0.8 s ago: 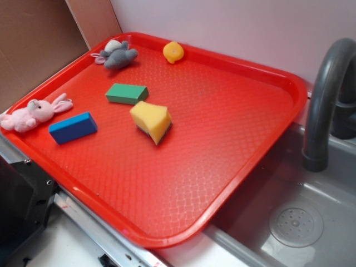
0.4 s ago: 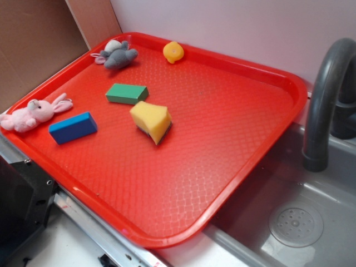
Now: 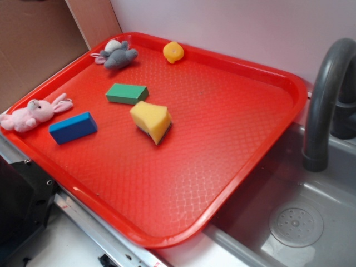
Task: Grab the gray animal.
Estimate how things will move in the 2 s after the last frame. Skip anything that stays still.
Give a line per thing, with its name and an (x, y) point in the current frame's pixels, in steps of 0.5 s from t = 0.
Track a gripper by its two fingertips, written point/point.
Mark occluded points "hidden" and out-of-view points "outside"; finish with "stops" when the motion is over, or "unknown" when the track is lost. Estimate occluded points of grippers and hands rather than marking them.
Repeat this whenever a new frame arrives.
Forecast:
black robot gripper: outside (31, 8)/(74, 1) (60, 31)/(101, 24) (84, 46)/(121, 39) (99, 55)/(132, 48)

